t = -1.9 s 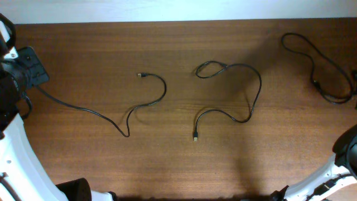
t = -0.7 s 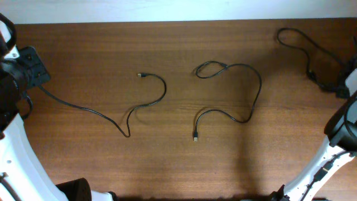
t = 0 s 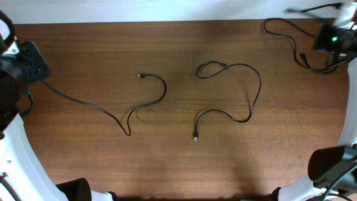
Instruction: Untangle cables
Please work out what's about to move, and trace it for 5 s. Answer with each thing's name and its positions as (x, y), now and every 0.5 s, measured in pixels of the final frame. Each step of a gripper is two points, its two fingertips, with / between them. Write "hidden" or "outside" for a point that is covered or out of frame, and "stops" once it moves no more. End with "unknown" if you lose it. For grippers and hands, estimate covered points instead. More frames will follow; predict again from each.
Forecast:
black cable: (112, 105) (112, 101) (113, 100) (114, 98) stops
black cable: (229, 94) (229, 94) (241, 84) (300, 82) (332, 97) hidden (308, 106) (316, 105) (329, 103) (342, 101) (344, 96)
robot's left gripper: (27, 61)/(27, 61) (38, 53)/(38, 53) (38, 53)/(38, 53) (40, 47)/(40, 47) (46, 36)/(46, 36) (47, 40)/(47, 40) (49, 44)/(49, 44) (49, 43)/(49, 43) (51, 44)/(51, 44) (51, 45)/(51, 45) (56, 53)/(56, 53)
robot's right gripper: (316, 39)/(318, 39) (250, 80)/(268, 72) (253, 80)/(253, 79) (354, 33)/(354, 33) outside outside (327, 92)/(327, 92) outside (343, 96)/(343, 96) (343, 87)/(343, 87) (313, 73)/(313, 73)

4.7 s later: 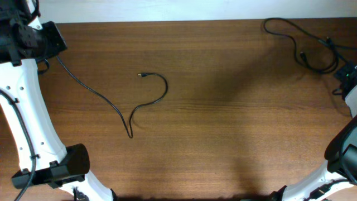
black cable: (116, 97) (116, 98) (117, 98) (118, 94) (144, 91) (202, 94) (206, 93) (206, 93) (206, 93) (212, 88) (241, 66)
black cable: (346, 96) (342, 95) (338, 95) stops
robot's left gripper: (52, 47)/(52, 47) (56, 53)/(56, 53) (55, 50)/(55, 50) (54, 48)/(54, 48) (137, 3)/(137, 3) (233, 41)/(243, 43) outside outside outside (80, 5)/(119, 1) (74, 3)/outside
robot's right gripper: (353, 72)/(353, 72) (314, 76)/(314, 76) (333, 84)/(333, 84) (316, 69)/(340, 84) (241, 27)/(270, 26) (263, 25)/(298, 23) (245, 36)/(276, 42) (199, 124)/(211, 108) (184, 137)/(192, 117) (180, 123)/(187, 105) (198, 49)/(198, 49)

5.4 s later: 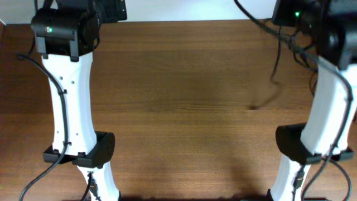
black cable: (279, 64) (324, 70) (329, 92) hidden hidden hidden (351, 96) (350, 104) (341, 114) stops
robot's left gripper: (76, 3)/outside outside outside (88, 3)/outside (88, 1)/outside (91, 4)/(127, 0) (94, 7)/(130, 4) (95, 10)/(130, 7) (95, 10)/(130, 7) (95, 14)/(130, 11) (97, 18)/(131, 16)
robot's right gripper: (284, 5)/(284, 5) (355, 4)/(355, 4) outside outside outside outside outside outside outside (342, 54)/outside (345, 69)/(344, 90)

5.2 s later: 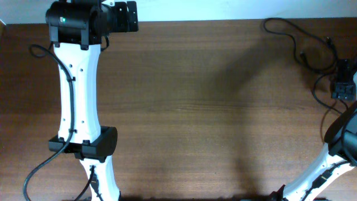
black cable: (336, 96) (336, 96) (336, 96) (336, 90) (337, 87) stops
robot's left gripper: (97, 18)/(132, 16) (97, 17)/(132, 15) (97, 16)/(132, 14) (97, 16)/(132, 14) (97, 18)/(132, 15) (97, 20)/(132, 18) (97, 21)/(132, 19) (97, 22)/(132, 20) (97, 22)/(132, 20) (97, 22)/(132, 20) (97, 25)/(132, 23)
robot's right gripper: (341, 71)/(338, 95) (338, 88)/(325, 107) outside/(338, 113) (349, 91)/(330, 104) (344, 40)/(350, 64) (334, 70)/outside (334, 85)/outside (323, 96)/(346, 106) (333, 77)/(350, 85) (332, 81)/(344, 87) (327, 85)/(338, 91)

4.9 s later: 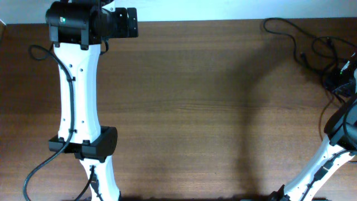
black cable: (337, 109) (337, 109) (335, 111) (330, 116) (328, 115) (338, 104) (335, 111) (333, 117) (344, 125) stops
black cable: (337, 86) (337, 86) (336, 86) (333, 86) (326, 84) (332, 79) stops
robot's left gripper: (97, 25)/(132, 23) (97, 25)/(132, 23) (97, 25)/(132, 23) (97, 25)/(132, 23) (97, 21)/(132, 19) (97, 20)/(132, 18) (97, 22)/(132, 20) (107, 27)/(140, 25) (108, 20)/(141, 18) stops
robot's right gripper: (327, 85)/(338, 92) (330, 85)/(341, 92) (333, 90)/(333, 90) (343, 82)/(343, 82) outside outside outside outside outside outside (353, 34)/outside

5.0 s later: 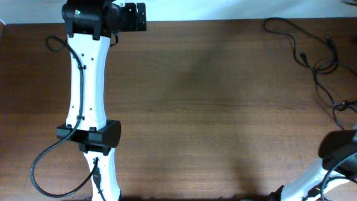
robot's left gripper: (110, 19)/(142, 17) outside (46, 9)/(90, 5) (32, 35)/(77, 26) (29, 33)/(74, 25) (28, 41)/(74, 33) (45, 43)/(88, 38) (65, 105)/(100, 97) (82, 122)/(114, 117) (91, 124)/(122, 123) (90, 125)/(120, 122)
robot's right gripper: (353, 34)/outside outside (319, 63)/outside (287, 132)/(320, 141) (264, 130)/(289, 134) (270, 129)/(296, 136) stops

